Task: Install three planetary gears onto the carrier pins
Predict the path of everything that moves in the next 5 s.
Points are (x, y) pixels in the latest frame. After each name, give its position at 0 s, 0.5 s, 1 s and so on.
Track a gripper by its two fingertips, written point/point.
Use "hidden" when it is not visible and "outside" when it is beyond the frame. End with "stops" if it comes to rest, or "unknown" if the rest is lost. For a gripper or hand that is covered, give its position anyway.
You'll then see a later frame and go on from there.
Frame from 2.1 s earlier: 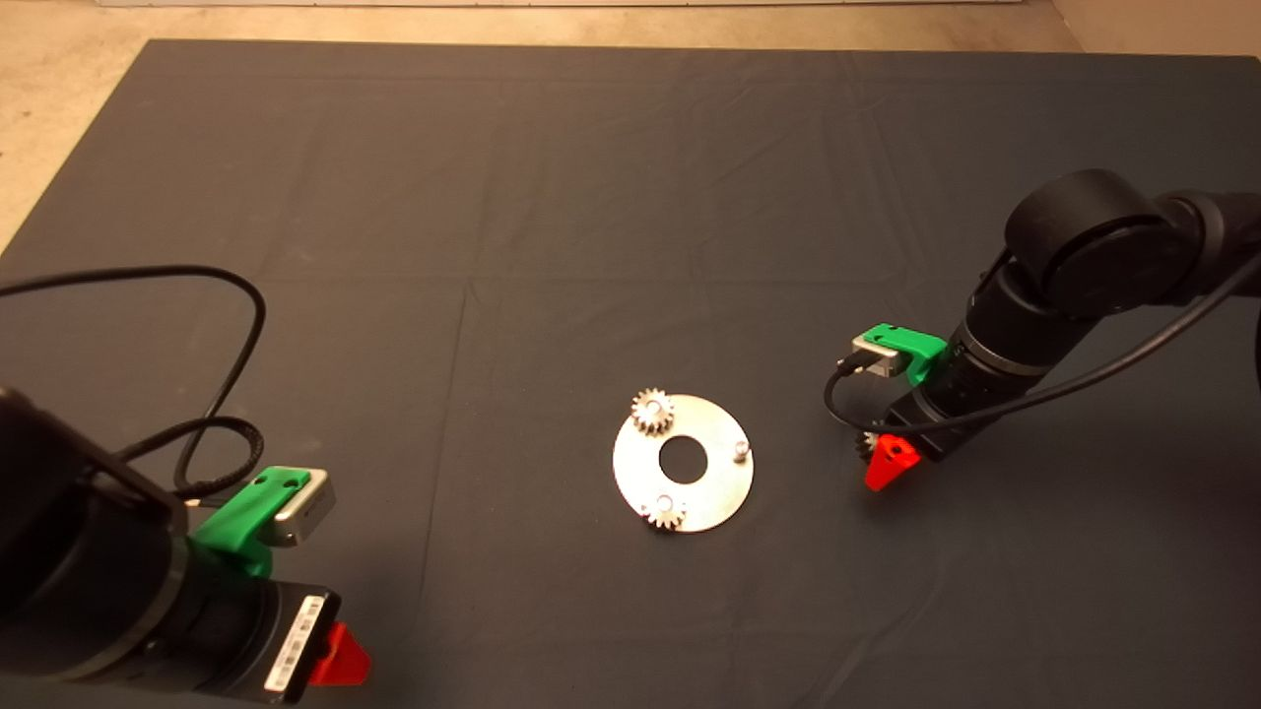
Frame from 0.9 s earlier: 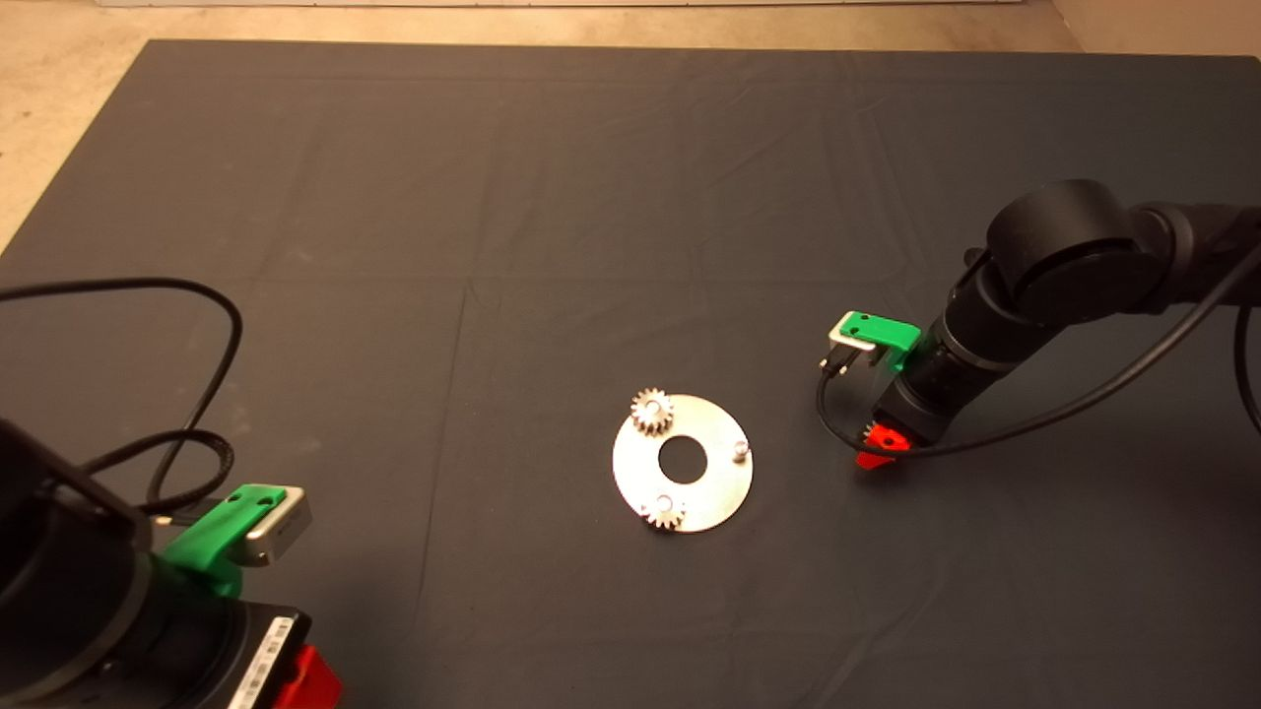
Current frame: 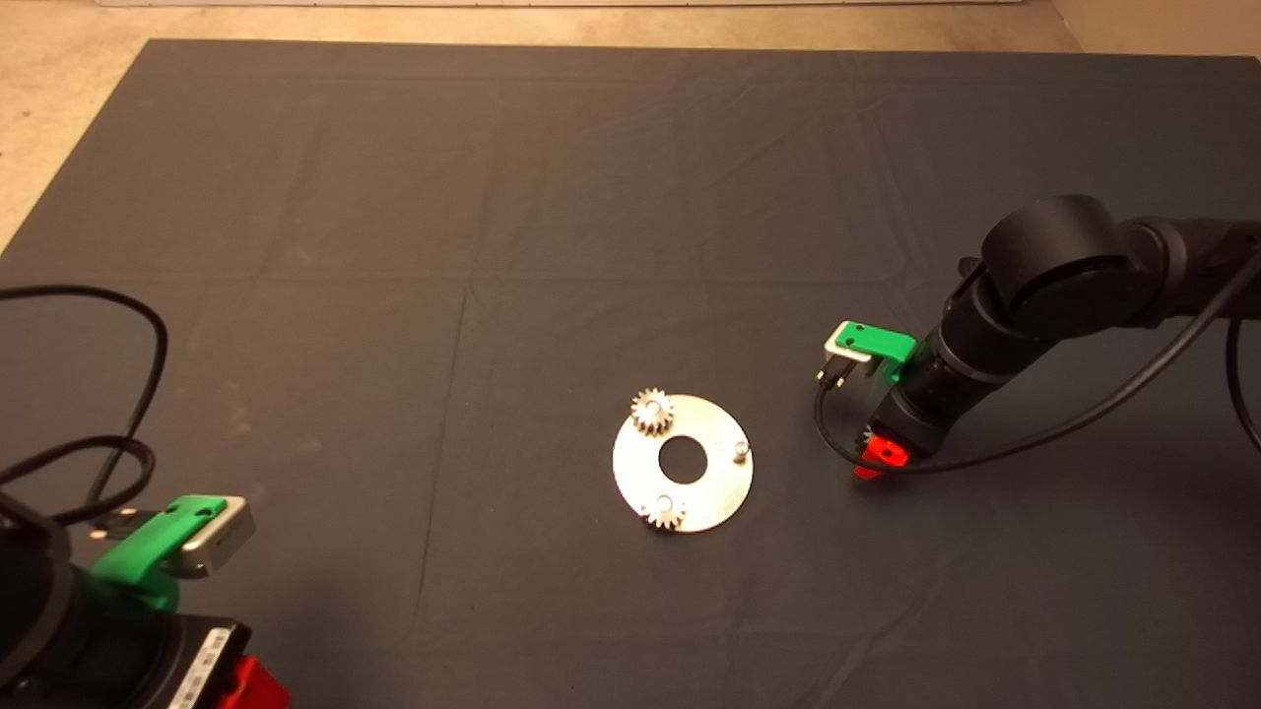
robot's left gripper: (154, 707)/outside outside outside outside outside outside outside stops
robot's right gripper: (865, 467)/(906, 406) (864, 480)/(905, 418) (874, 477)/(911, 421) (884, 475)/(917, 425) (886, 469)/(914, 426) (887, 467)/(913, 428) (886, 462)/(910, 426) (879, 457)/(902, 420) (872, 456)/(893, 421) (873, 457)/(893, 424) (875, 464)/(891, 436)

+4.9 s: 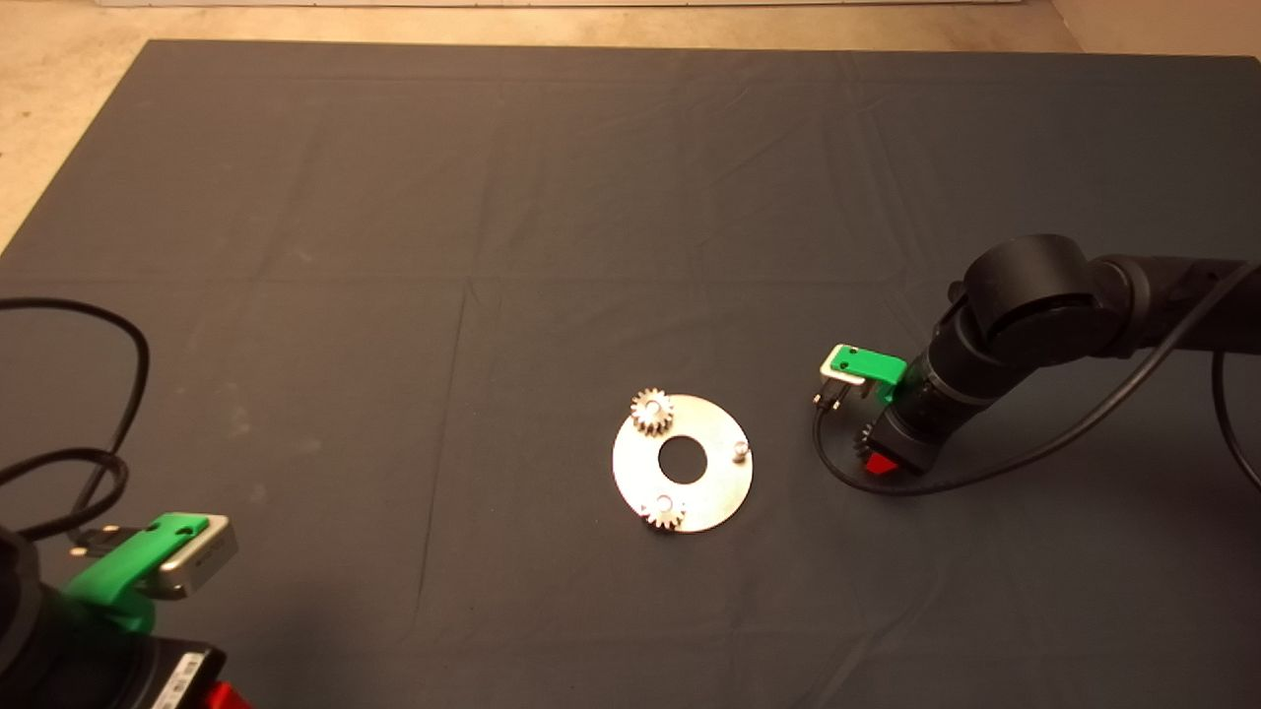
small silver gear: (875, 445) (875, 445) (857, 444) (838, 442) (811, 438) (781, 433) (766, 430) (763, 430) (761, 432) (757, 435) (754, 439)
robot's right gripper: (875, 464)/(891, 436) (875, 464)/(891, 438) (874, 465)/(889, 440) (850, 468)/(864, 444) (808, 454)/(822, 428) (782, 455)/(795, 427) (768, 454)/(780, 425) (768, 454)/(780, 425) (765, 453)/(777, 424) (760, 454)/(772, 424) (758, 461)/(770, 433)

